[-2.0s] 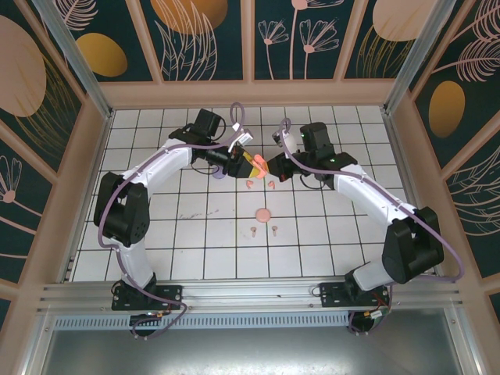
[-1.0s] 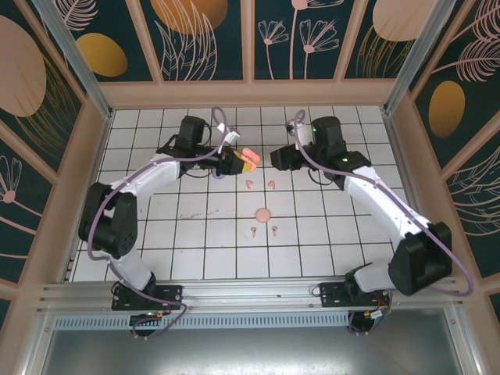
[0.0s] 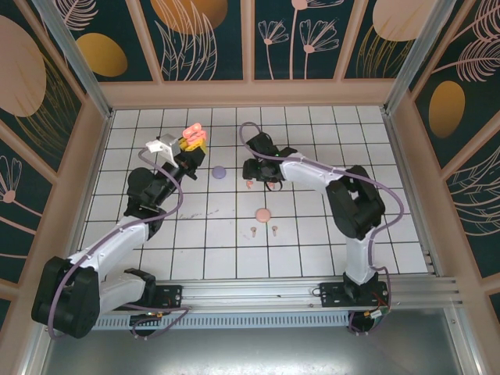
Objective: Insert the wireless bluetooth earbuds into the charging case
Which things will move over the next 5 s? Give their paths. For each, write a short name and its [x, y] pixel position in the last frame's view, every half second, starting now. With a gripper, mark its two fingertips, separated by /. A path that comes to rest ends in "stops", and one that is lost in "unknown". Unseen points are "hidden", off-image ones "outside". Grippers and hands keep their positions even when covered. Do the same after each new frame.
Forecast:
pink earbud charging case: [195, 134] [179, 135] [177, 137] [177, 138] stops
pink earbud: [249, 184] [249, 184] hidden hidden hidden hidden hidden [238, 188] stops
robot's left gripper: [198, 137]/[202, 139] [183, 137]/[188, 139] [182, 138]/[187, 140] [181, 138]/[187, 140] [181, 139]/[186, 141] [181, 142]/[186, 144] stops
robot's right gripper: [249, 173]/[265, 174] [244, 175]/[259, 176] [245, 178]/[257, 179] [245, 180]/[254, 180] [247, 180]/[253, 180] [251, 178]/[256, 179] [249, 177]/[254, 177] [246, 182]/[253, 182] [241, 174]/[251, 173] [245, 178]/[254, 177] [245, 183]/[253, 182]

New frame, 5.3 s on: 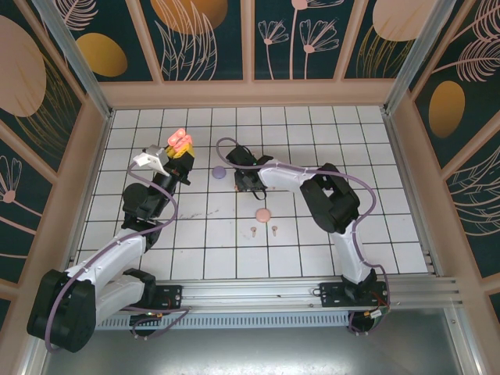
pink earbud charging case: [180, 141] [180, 141] [178, 140] [177, 140] [177, 140] [177, 140] [177, 140] [177, 140] [181, 143] [189, 148] [202, 147]
robot's left gripper: [183, 142]/[189, 144] [183, 142]/[189, 144] [182, 142]/[187, 143] [181, 141]/[186, 143] [181, 141]/[186, 143] [181, 141]/[186, 143] [181, 141]/[186, 143] [181, 141]/[186, 143] [182, 142]/[188, 143] [191, 148]/[196, 151] [216, 156]/[221, 160]
robot's right gripper: [245, 184]/[252, 183] [239, 190]/[248, 189] [231, 175]/[247, 176] [232, 183]/[245, 183] [232, 185]/[243, 186] [231, 185]/[240, 185] [232, 185]/[240, 185] [234, 185]/[239, 185] [238, 169]/[243, 169] [244, 132]/[250, 133] [243, 118]/[248, 118]

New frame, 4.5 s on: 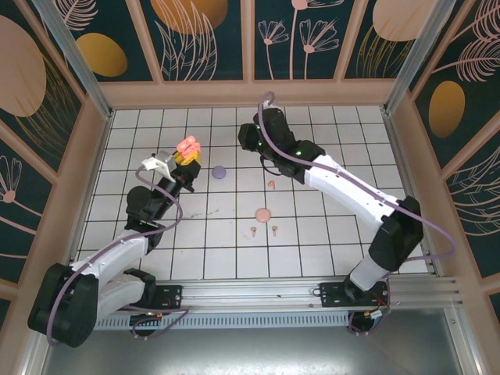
pink earbud charging case: [189, 148] [202, 147] [216, 146] [227, 145] stops
robot's left gripper: [192, 149]/[197, 152] [217, 156]/[221, 160] [230, 147]/[235, 151] stops
robot's right gripper: [244, 130]/[250, 132] [243, 118]/[248, 118] [237, 130]/[241, 129] [231, 138]/[234, 136] [225, 139]/[229, 137] stops

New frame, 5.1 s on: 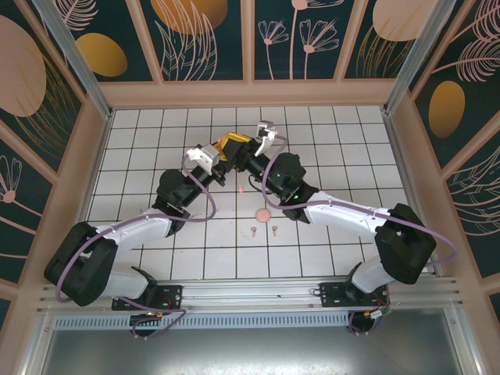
pink earbud charging case: [227, 144] [214, 139] [210, 138] [213, 138] [216, 137] [217, 136] [220, 135] [222, 135] stops
robot's left gripper: [231, 144]/[236, 148] [217, 139]/[222, 142] [212, 140]/[218, 142] [215, 139]/[221, 141] [218, 139]/[224, 142] [219, 138]/[224, 141] [222, 137]/[227, 140] [224, 137]/[230, 140] stops
robot's right gripper: [224, 137]/[229, 136] [229, 139]/[240, 138] [260, 143]/[275, 147] [334, 165]/[346, 179] [397, 209]/[402, 227] [408, 225]/[411, 242] [407, 232]/[409, 245] [406, 237]/[409, 250] [407, 241]/[408, 248] [407, 240]/[407, 242] [378, 217]/[378, 218]

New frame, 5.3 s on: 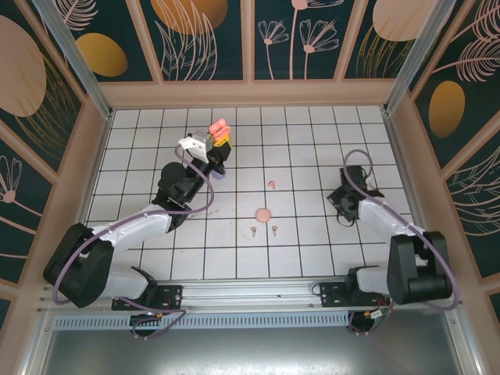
robot's right gripper: [340, 203]/[340, 203] [303, 201]/[303, 201] [294, 192]/[300, 198] [299, 174]/[309, 182] [297, 185]/[304, 188] [299, 204]/[299, 204] [299, 199]/[300, 199] [304, 180]/[305, 180] [303, 187]/[303, 187] [305, 199]/[305, 200] [298, 187]/[311, 191]

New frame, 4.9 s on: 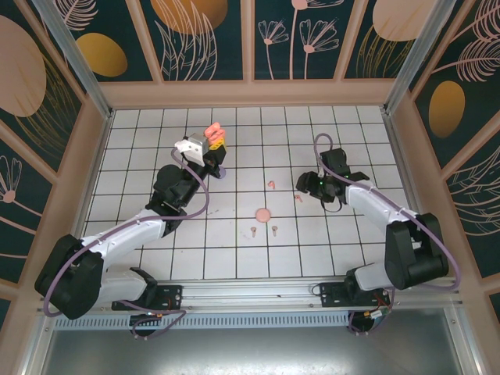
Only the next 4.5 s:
pink earbud: [298, 198] [298, 198] hidden hidden hidden [284, 198] [284, 198] [284, 198] hidden [295, 198]
robot's right gripper: [301, 186]/[314, 191] [296, 192]/[306, 193] [294, 197]/[301, 197] [290, 195]/[293, 195] [278, 195]/[280, 196] [283, 193]/[290, 198] [291, 192]/[302, 197] [284, 191]/[298, 194] [281, 195]/[295, 196] [292, 192]/[306, 194]

